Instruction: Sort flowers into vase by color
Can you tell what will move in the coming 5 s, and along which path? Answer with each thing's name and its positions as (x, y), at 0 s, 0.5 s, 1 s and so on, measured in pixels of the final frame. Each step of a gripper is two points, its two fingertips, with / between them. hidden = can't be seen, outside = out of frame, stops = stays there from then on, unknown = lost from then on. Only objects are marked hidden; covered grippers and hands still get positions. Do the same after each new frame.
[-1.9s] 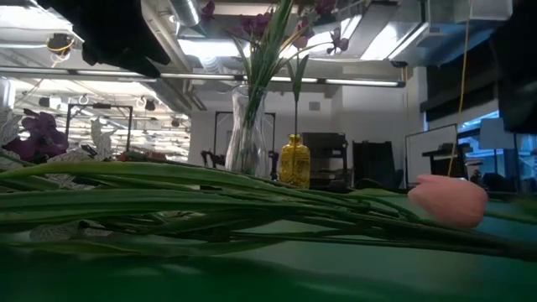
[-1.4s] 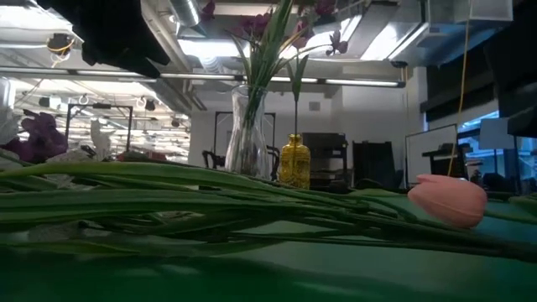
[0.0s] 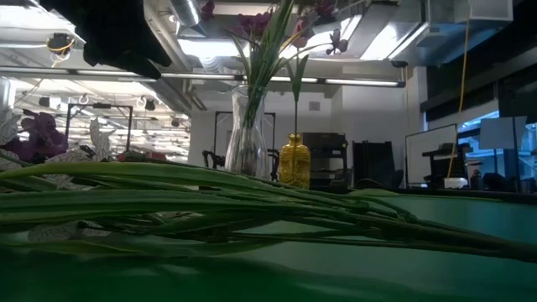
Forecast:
pink tulip: hidden hidden (310, 43) (301, 62) (299, 78) (296, 95) (295, 105) (295, 113) stops
robot's left gripper: (160, 77)/(169, 66) (162, 78)/(171, 67) (164, 75)/(174, 66) (178, 77)/(190, 71) (179, 81)/(191, 75) (179, 82)/(191, 76) (180, 83)/(191, 78) (181, 89)/(193, 87) stops
robot's right gripper: outside outside (310, 15)/(310, 16) (300, 32)/(300, 32) (295, 45)/(295, 45) (294, 90)/(293, 93) (309, 87)/(309, 95) (353, 67)/(346, 82) (450, 28)/(409, 64) (487, 39)/(417, 79) (478, 59)/(365, 112)

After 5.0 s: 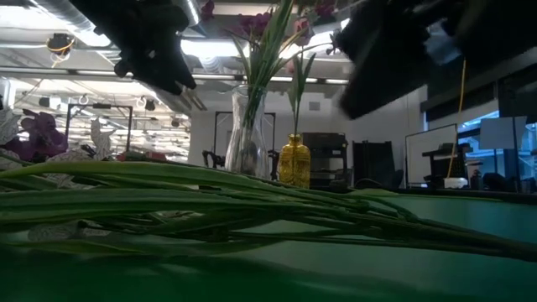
leafy sprig of pale flowers: (189, 204) (180, 204) (164, 198) hidden hidden hidden hidden hidden (315, 20) (305, 42) (300, 50)
robot's left gripper: (181, 93)/(194, 88) (181, 94)/(193, 86) (180, 94)/(192, 87) (178, 96)/(190, 89) (173, 100)/(184, 94) (173, 100)/(185, 93) (173, 100)/(185, 93) (173, 99)/(185, 93) (193, 78)/(204, 72) (197, 73)/(207, 68) (196, 74)/(208, 69)
robot's right gripper: (478, 59)/(365, 112) (347, 250)/(317, 232) (351, 247)/(345, 245) (308, 71)/(306, 74) outside outside outside outside (311, 35)/(311, 36) (300, 61)/(300, 61) (293, 64)/(293, 64)

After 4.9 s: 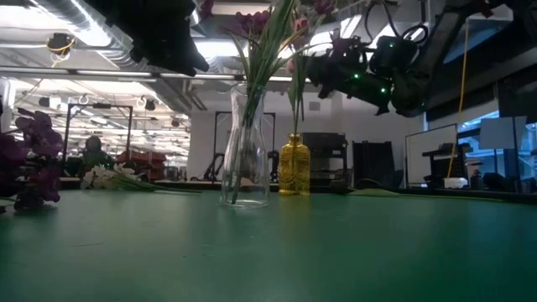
leafy sprig of pale flowers: (301, 47) (293, 63) (297, 41) (310, 15) (313, 11) (313, 13) (312, 13) (301, 12) (288, 9) (275, 7) (272, 18)
robot's left gripper: (196, 74)/(207, 69) (196, 74)/(208, 69) (211, 50)/(222, 46) outside outside (306, 2)/outside outside outside outside outside (254, 6)/(254, 6)
robot's right gripper: (295, 60)/(295, 60) (288, 81)/(288, 81) (292, 51)/(292, 52) (315, 1)/(314, 1) (311, 4)/(311, 5) (311, 6)/(310, 6) (308, 6)/(308, 7) (310, 2)/(307, 6) outside/(319, 9) (338, 10)/(324, 24) (345, 49)/(336, 62)

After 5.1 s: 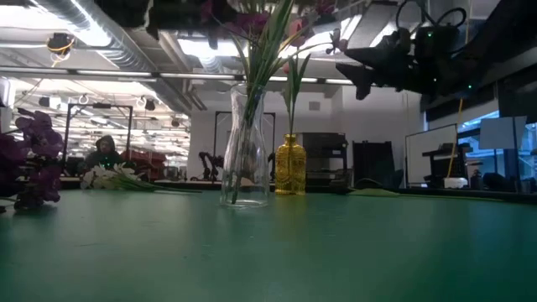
pink tulip: (291, 115) (291, 115) (291, 115) (292, 115) (288, 115) (281, 115) (274, 115) stops
pink tulip: (293, 96) (293, 96) (293, 96) (294, 96) (291, 96) (285, 96) (278, 96) stops
leafy sprig of pale flowers: (272, 21) (274, 44) (279, 56) (282, 62) (281, 73) (279, 88) (278, 102) stops
yellow glass vase: (290, 165) (290, 165) (290, 165) (290, 165) (285, 165) (277, 165) (268, 165) stops
robot's left gripper: (254, 19)/(254, 19) (270, 44)/(270, 44) (277, 57)/(277, 57) (279, 57)/(279, 57) (280, 75)/(280, 75) (277, 98)/(277, 98) (274, 111)/(275, 109) (268, 115)/(272, 111) (242, 85)/(248, 79) (215, 76)/(222, 71) (214, 76)/(221, 70)
robot's right gripper: (345, 53)/(337, 66) (339, 75)/(334, 86) (339, 77)/(334, 88) (339, 80)/(334, 91) (338, 84)/(334, 95) (338, 84)/(334, 95) (338, 84)/(334, 95) (338, 84)/(334, 95) (338, 86)/(334, 98) (363, 163)/(370, 163) (380, 176)/(384, 173)

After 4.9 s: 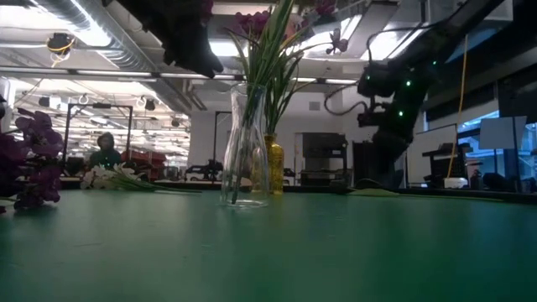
dark tulip: (401, 193) (401, 193) (401, 193) (401, 194) (389, 150) (372, 84) (362, 49) hidden hidden hidden (237, 6)
robot's left gripper: (214, 76)/(221, 71) (216, 74)/(222, 67) (216, 74)/(223, 67) (208, 81)/(215, 74) (195, 49)/(200, 38) (177, 10)/outside outside (206, 8)/outside (206, 69)/(203, 47) (207, 123)/(210, 109) (196, 107)/(195, 89)
robot's right gripper: (378, 172)/(382, 168) (390, 196)/(395, 194) (393, 198)/(398, 196) (393, 198)/(394, 198) (362, 169)/(362, 170) (354, 123)/(354, 123) outside outside outside outside outside

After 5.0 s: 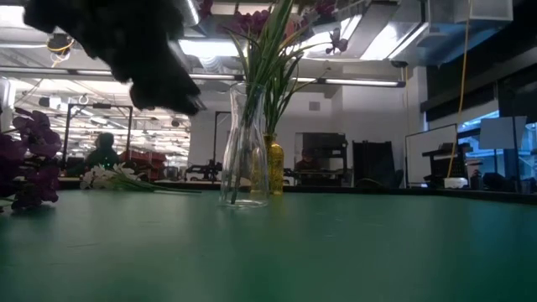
dark tulip: (237, 5) (243, 13) (245, 15) (247, 17) (248, 18) (249, 18) (246, 20) (242, 20) (237, 19) (234, 28) (236, 49)
clear glass vase: (246, 147) (246, 147) (246, 147) (246, 147) (246, 147) (246, 147) (246, 147) (247, 147) (250, 153) (249, 182) (230, 180)
leafy bunch of purple flowers: (263, 71) (263, 71) (263, 73) (263, 74) (263, 74) (263, 74) (262, 73) (262, 72) (279, 96) (316, 188) (300, 186)
robot's left gripper: (197, 113)/(197, 96) outside outside outside outside outside outside outside outside outside outside

